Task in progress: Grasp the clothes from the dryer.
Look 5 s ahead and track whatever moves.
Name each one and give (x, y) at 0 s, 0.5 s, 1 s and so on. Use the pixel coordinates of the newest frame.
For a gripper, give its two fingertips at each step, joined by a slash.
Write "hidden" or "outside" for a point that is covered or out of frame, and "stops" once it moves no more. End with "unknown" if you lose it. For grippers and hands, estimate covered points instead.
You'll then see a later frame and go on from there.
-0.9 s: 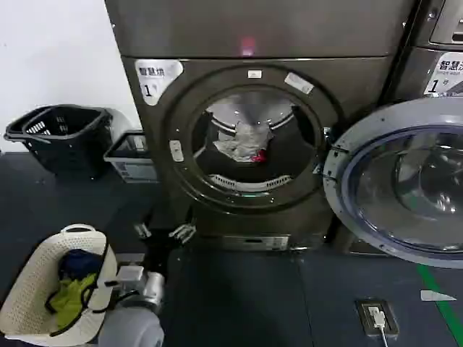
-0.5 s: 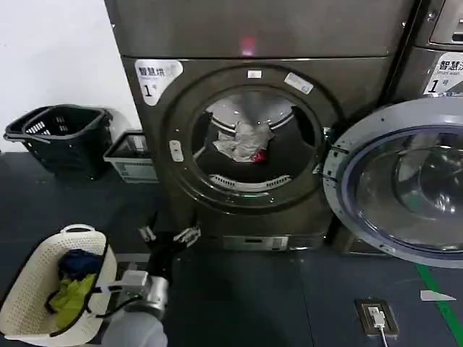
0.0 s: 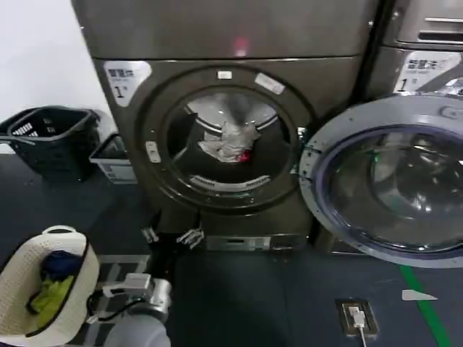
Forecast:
light grey garment: (229, 142) (221, 143) (215, 143) (212, 143) (210, 147) (208, 155) (206, 165) (199, 178) hidden hidden hidden
black robot gripper: (160, 210)/(199, 210) (161, 210)/(200, 210) (162, 209)/(201, 210) (160, 206)/(199, 208) (156, 201)/(195, 203) (155, 199)/(194, 201) (158, 201)/(196, 202) (160, 202)/(199, 203) (160, 205)/(197, 207) (158, 210)/(195, 212) (157, 215)/(192, 217)

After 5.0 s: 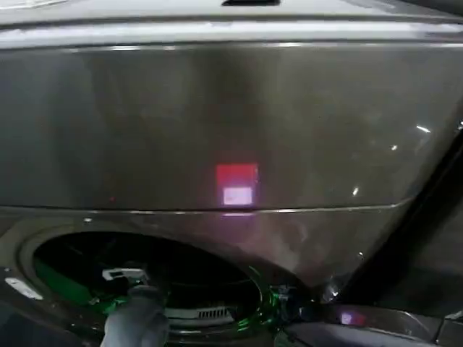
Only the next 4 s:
black robot gripper: (157, 215)/(192, 217) (164, 194)/(196, 196) (164, 180)/(192, 183) (160, 177)/(185, 180) (160, 181)/(183, 184) (167, 182)/(183, 185) (175, 182)/(180, 183) (173, 183)/(178, 184) (180, 183)/(185, 184)

